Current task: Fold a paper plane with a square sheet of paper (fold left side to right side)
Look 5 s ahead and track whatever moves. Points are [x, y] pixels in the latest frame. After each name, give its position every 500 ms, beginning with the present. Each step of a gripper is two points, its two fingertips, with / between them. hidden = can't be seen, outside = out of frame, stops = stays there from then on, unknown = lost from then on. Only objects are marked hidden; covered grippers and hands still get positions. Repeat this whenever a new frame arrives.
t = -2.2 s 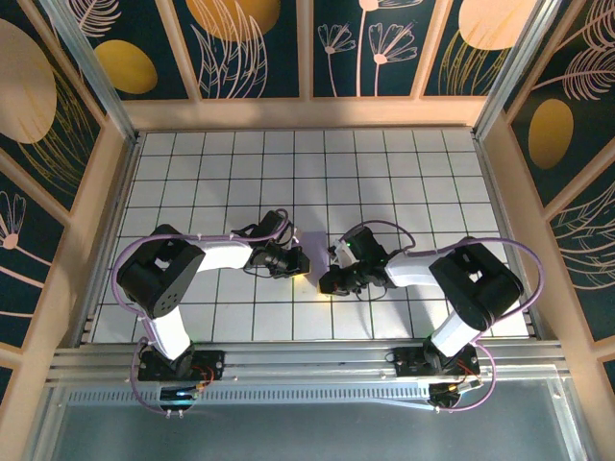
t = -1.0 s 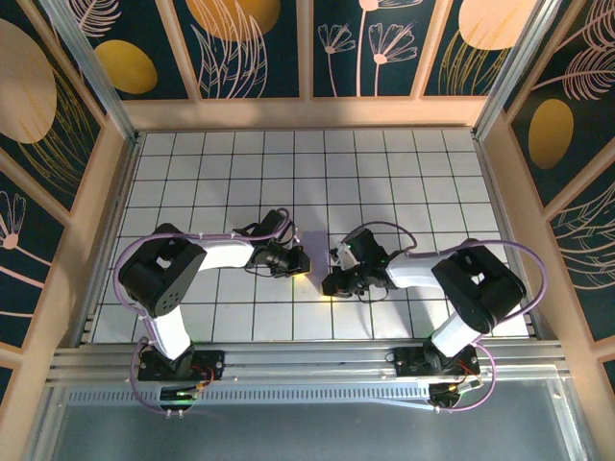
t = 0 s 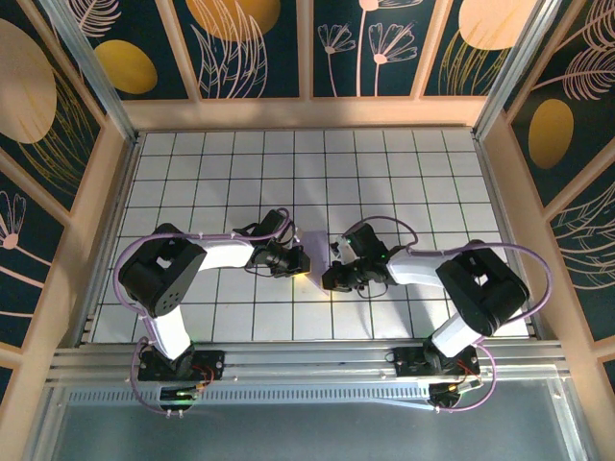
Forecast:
robot's left gripper: [306, 271]/[308, 270] [305, 266]/[308, 266] [314, 277]/[314, 277] [316, 280]/[317, 280] [317, 277]/[317, 277] [316, 276]/[316, 276] [302, 262]/[302, 262] [285, 248]/[286, 248] [292, 254]/[292, 253] [301, 263]/[301, 263] [301, 263]/[301, 263]
robot's right gripper: [322, 287]/[322, 287] [323, 287]/[324, 288] [324, 287]/[324, 287] [324, 288]/[324, 288] [324, 287]/[324, 288] [324, 287]/[324, 287] [323, 284]/[323, 284] [322, 282]/[323, 282] [322, 282]/[323, 282] [322, 282]/[323, 282] [316, 272]/[316, 272]

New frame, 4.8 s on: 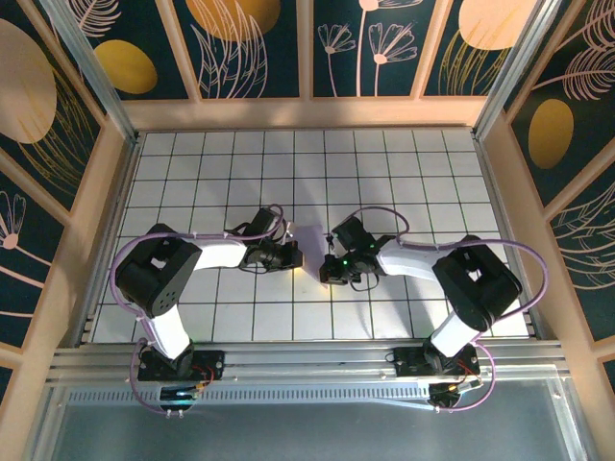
robot's left gripper: [301, 263]/[301, 263] [301, 263]/[301, 263] [301, 263]/[301, 263] [301, 263]/[301, 263] [307, 264]/[308, 264] [290, 239]/[298, 236] [281, 244]/[293, 238] [287, 244]/[298, 237] [293, 242]/[303, 236] [299, 240]/[302, 238] [305, 238]/[306, 237]
robot's right gripper: [322, 280]/[322, 280] [311, 271]/[311, 271] [315, 277]/[316, 277] [324, 285]/[325, 285] [335, 255]/[342, 257] [324, 253]/[332, 253] [323, 257]/[324, 257] [323, 250]/[324, 250] [324, 250]/[324, 250] [325, 249]/[325, 249] [333, 242]/[343, 241]

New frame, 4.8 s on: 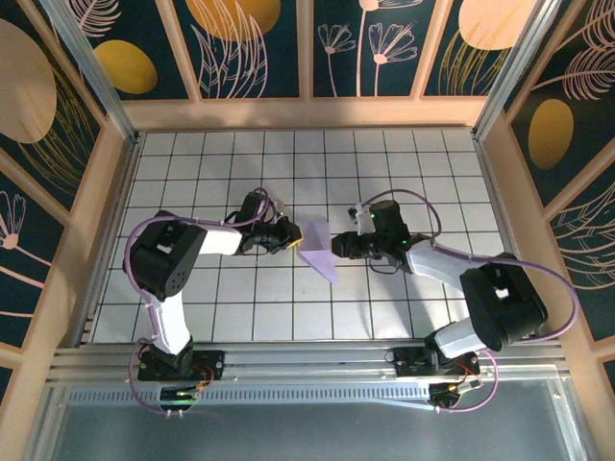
robot's left gripper: [301, 238]/[303, 237] [308, 235]/[308, 235] [309, 235]/[309, 235] [310, 232]/[310, 232] [309, 233]/[310, 233] [309, 233]/[310, 233] [295, 228]/[302, 221] [268, 228]/[278, 221] [290, 253]/[300, 247] [305, 252]/[315, 247] [306, 251]/[317, 245]
robot's right gripper: [331, 246]/[338, 246] [324, 265]/[335, 261] [323, 272]/[335, 266] [330, 268]/[339, 264] [331, 269]/[336, 266] [331, 269]/[334, 268] [333, 270]/[334, 270] [332, 271]/[332, 271] [329, 275]/[329, 275] stops

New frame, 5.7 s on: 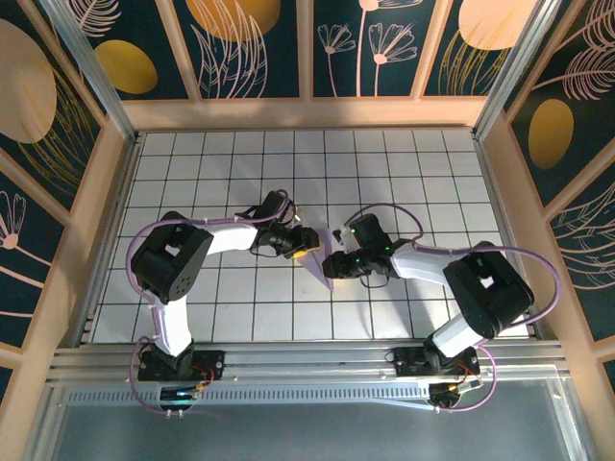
robot's left gripper: [306, 251]/[317, 246] [306, 251]/[317, 246] [306, 251]/[317, 246] [306, 251]/[317, 246] [306, 251]/[317, 246] [306, 251]/[317, 246] [302, 248]/[315, 242] [315, 239]/[315, 238] [318, 247]/[318, 247] stops
robot's right gripper: [323, 271]/[330, 271] [325, 257]/[332, 258] [323, 255]/[326, 256] [327, 256]/[328, 256] stops

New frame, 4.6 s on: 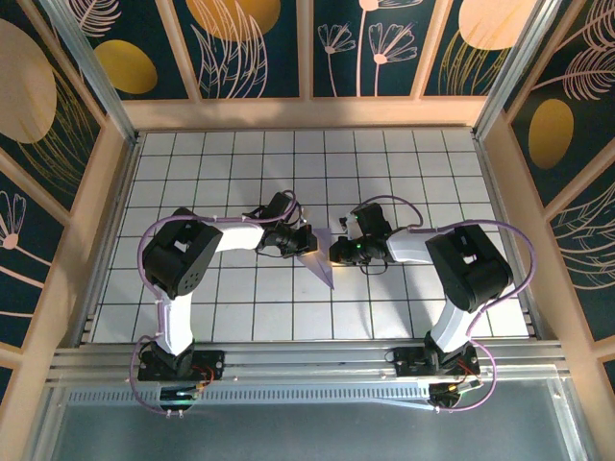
robot's right gripper: [330, 258]/[330, 258] [330, 258]/[330, 258] [331, 249]/[336, 250] [328, 252]/[335, 254] [323, 261]/[330, 264] [324, 260]/[332, 263] [320, 269]/[326, 271] [320, 268]/[326, 270] [330, 267]/[336, 269] [320, 274]/[320, 274] [321, 285]/[321, 285]

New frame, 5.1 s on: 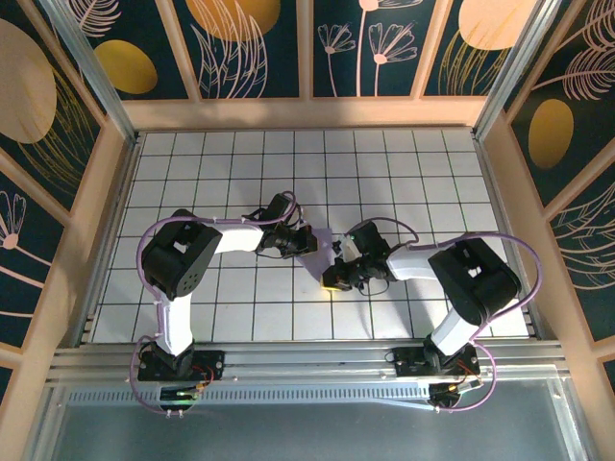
robot's right gripper: [322, 286]/[322, 286] [322, 286]/[323, 286] [323, 286]/[323, 286] [324, 287]/[324, 287] [327, 291]/[327, 291] [329, 287]/[329, 287] [321, 272]/[321, 272] [323, 274]/[323, 274] stops

